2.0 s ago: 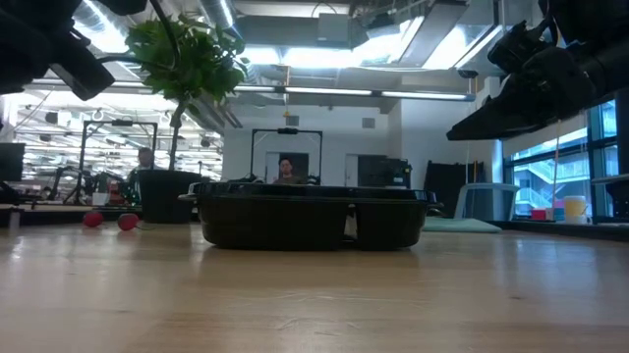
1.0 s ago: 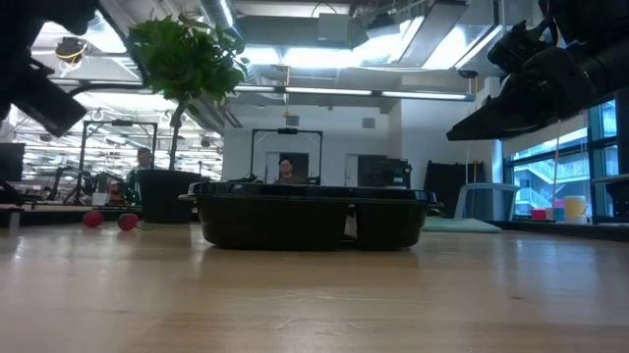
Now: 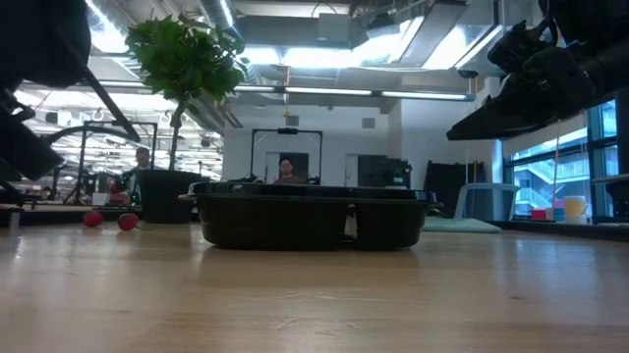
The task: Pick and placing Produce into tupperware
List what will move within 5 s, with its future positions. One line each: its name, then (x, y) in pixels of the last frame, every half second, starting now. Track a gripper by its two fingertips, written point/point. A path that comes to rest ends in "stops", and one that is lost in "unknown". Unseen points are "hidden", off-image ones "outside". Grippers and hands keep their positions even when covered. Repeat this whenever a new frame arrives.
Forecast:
red strawberry: hidden hidden hidden (234, 124) (284, 148) (280, 192) (277, 193) hidden hidden hidden hidden
robot's left gripper: outside outside outside (189, 149)/(183, 142) (290, 167)/(286, 164) (283, 202)/(280, 203) (269, 204)/(264, 205) (262, 206)/(255, 204) (255, 156)/(243, 143) (119, 97)/(90, 55) outside

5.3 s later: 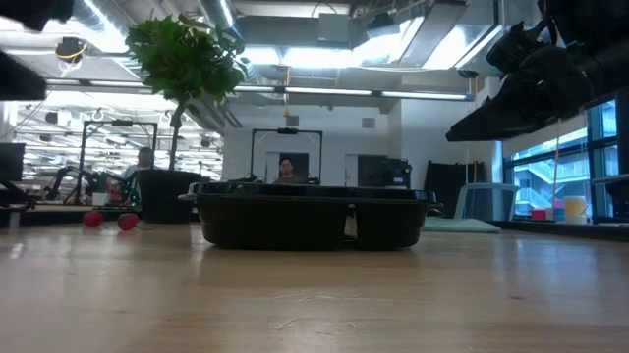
small dark berry: hidden hidden hidden hidden hidden (180, 146) (272, 154) (284, 172) hidden hidden hidden
robot's left gripper: outside outside outside outside outside (211, 157)/(203, 153) (284, 148)/(280, 146) (283, 180)/(279, 181) (282, 180)/(277, 181) (240, 175)/(230, 176) (211, 114)/(207, 107)

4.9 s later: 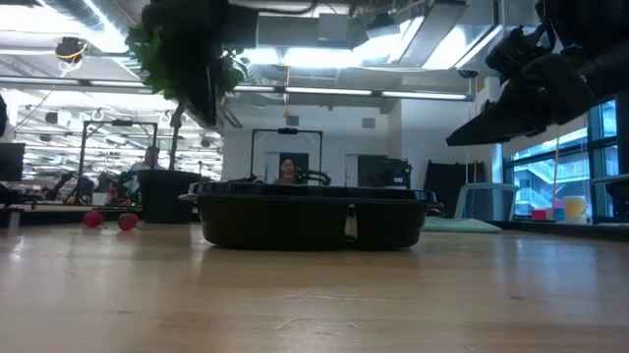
red cherry: (128, 222) (128, 222) (128, 222) (128, 222) (128, 222) (128, 222) (128, 222) (127, 222) (173, 182) (259, 122) (343, 89)
robot's left gripper: (211, 126)/(205, 121) (179, 110)/(178, 109) (136, 163)/(143, 167) (130, 203)/(139, 206) (133, 214)/(142, 217) (126, 223)/(136, 226) (126, 223)/(135, 225) (128, 224)/(132, 225) (150, 201)/(153, 200) (262, 116)/(263, 111) (351, 101)/(352, 97)
robot's right gripper: (452, 138)/(447, 143) (452, 139)/(447, 144) (452, 139)/(446, 144) (452, 138)/(446, 143) (452, 138)/(446, 143) (452, 138)/(446, 143) (452, 138)/(446, 143) (452, 138)/(446, 143) (452, 138)/(446, 143) (452, 138)/(446, 143) (446, 97)/(437, 111)

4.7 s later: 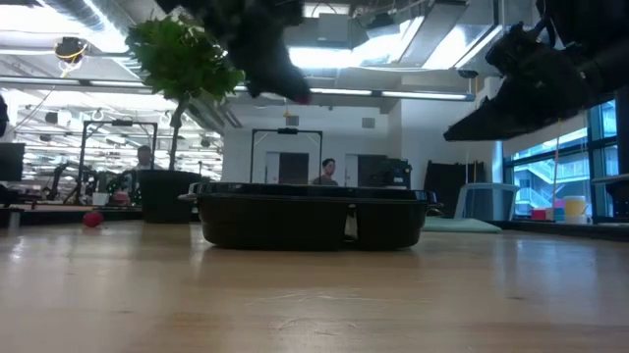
red cherry: (302, 95) (371, 85) (386, 71) (385, 73) (385, 73) (382, 71) (381, 70) (384, 92) (383, 125) (373, 174) hidden
robot's left gripper: (304, 100)/(305, 95) (371, 89)/(373, 86) (389, 72)/(391, 68) (388, 74)/(390, 70) (388, 73)/(390, 70) (385, 72)/(387, 69) (384, 70)/(387, 67) (379, 81)/(382, 77) (321, 151)/(321, 148) (233, 181)/(227, 178) (184, 131)/(177, 121)
robot's right gripper: (450, 133)/(444, 139) (442, 77)/(434, 94) (431, 49)/(420, 67) (396, 39)/(388, 55) (393, 44)/(388, 55) (391, 49)/(390, 53) (390, 50)/(390, 51) (392, 75)/(392, 75) (392, 111)/(392, 111) (379, 158)/(379, 158) (358, 182)/(358, 182)

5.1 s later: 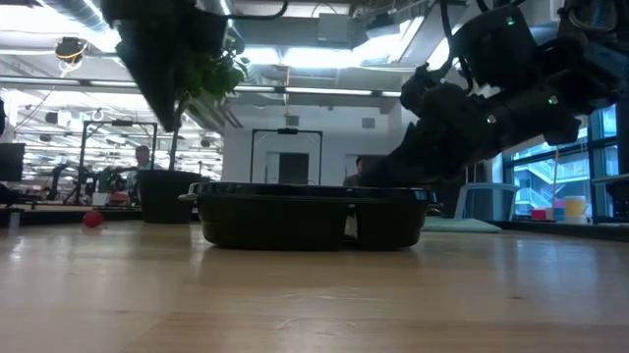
red cherry: (92, 219) (92, 219) (92, 219) (92, 219) (92, 219) (94, 218) (101, 215) (108, 212) (145, 186) (229, 128) (313, 70)
robot's left gripper: (171, 130)/(166, 122) (136, 132)/(132, 134) (114, 148)/(113, 154) (102, 197)/(106, 206) (92, 209)/(100, 218) (89, 217)/(96, 226) (91, 219)/(96, 226) (92, 222)/(95, 224) (144, 199)/(146, 199) (284, 126)/(285, 124) (316, 75)/(317, 71)
robot's right gripper: (358, 183)/(358, 183) (360, 187)/(361, 191) (362, 137)/(361, 152) (385, 68)/(380, 87) (388, 78)/(383, 96) (389, 79)/(383, 96) (389, 79)/(383, 97) (390, 83)/(384, 100) (390, 83)/(384, 100) (385, 69)/(378, 81) (354, 36)/(351, 40)

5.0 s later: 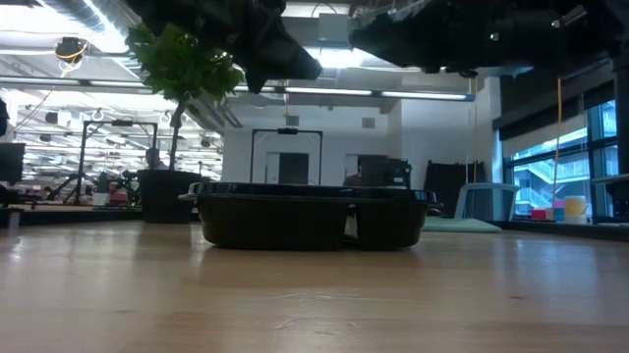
red cherry: (313, 70) (312, 68) (311, 67) (310, 65) (309, 61) (309, 62) (309, 66) (336, 133) hidden hidden hidden
robot's left gripper: (316, 75)/(317, 71) (317, 71)/(318, 66) (317, 71)/(317, 66) (316, 69)/(316, 64) (316, 64)/(316, 58) (315, 65)/(315, 60) (313, 73)/(313, 62) (263, 133)/(262, 122) (213, 166)/(216, 167) (212, 154)/(212, 156) (196, 96)/(194, 86)
robot's right gripper: (354, 36)/(351, 40) (295, 36)/(298, 37) (295, 46)/(298, 44) (303, 47)/(308, 42) (303, 44)/(307, 39) (305, 41)/(305, 40) (307, 46)/(307, 46) (324, 110)/(324, 110) (357, 178)/(357, 178) (358, 172)/(358, 171) (420, 114)/(419, 114)

